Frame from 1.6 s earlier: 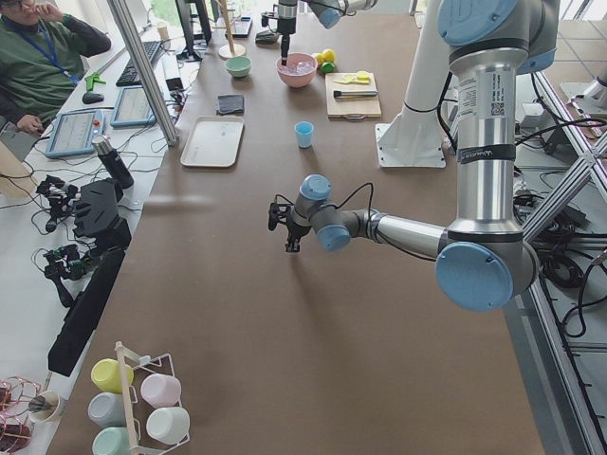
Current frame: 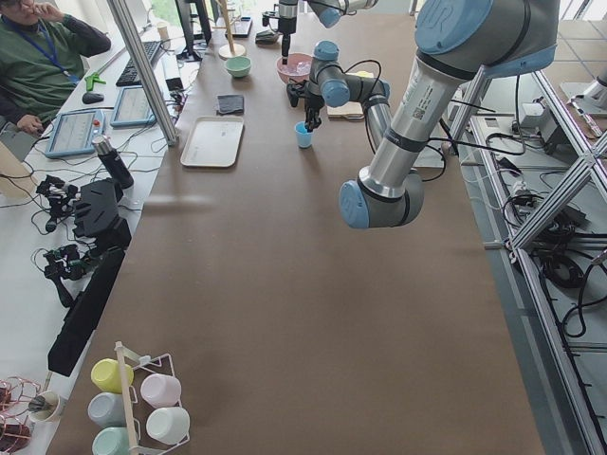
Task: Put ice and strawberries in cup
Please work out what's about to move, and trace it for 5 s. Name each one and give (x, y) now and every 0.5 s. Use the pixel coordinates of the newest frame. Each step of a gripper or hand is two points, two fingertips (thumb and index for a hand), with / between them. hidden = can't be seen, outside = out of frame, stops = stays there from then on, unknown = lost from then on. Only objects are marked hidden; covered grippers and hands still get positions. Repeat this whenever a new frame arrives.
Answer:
human hand on the left: (42, 124)/(43, 132) (42, 124)/(43, 132) (42, 124)/(43, 132) (42, 124)/(43, 132) (42, 124)/(43, 132) (42, 124)/(43, 132) (42, 124)/(43, 132) (42, 124)/(43, 132) (43, 124)/(44, 131) (52, 115)/(53, 121) (68, 96)/(71, 101)
robot's left gripper: (309, 132)/(307, 126) (303, 128)/(302, 122) (303, 130)/(301, 124) (305, 129)/(301, 113) (283, 139)/(281, 122) (247, 198)/(246, 180) (230, 255)/(231, 231) (231, 289)/(233, 260) (236, 311)/(242, 279) (235, 319)/(243, 285) (236, 323)/(243, 289)
robot's right gripper: (282, 63)/(283, 55) (282, 63)/(283, 55) (282, 63)/(283, 55) (281, 62)/(283, 54) (280, 50)/(281, 41) (284, 28)/(283, 18) (287, 12)/(287, 3) (289, 10)/(289, 1) stops

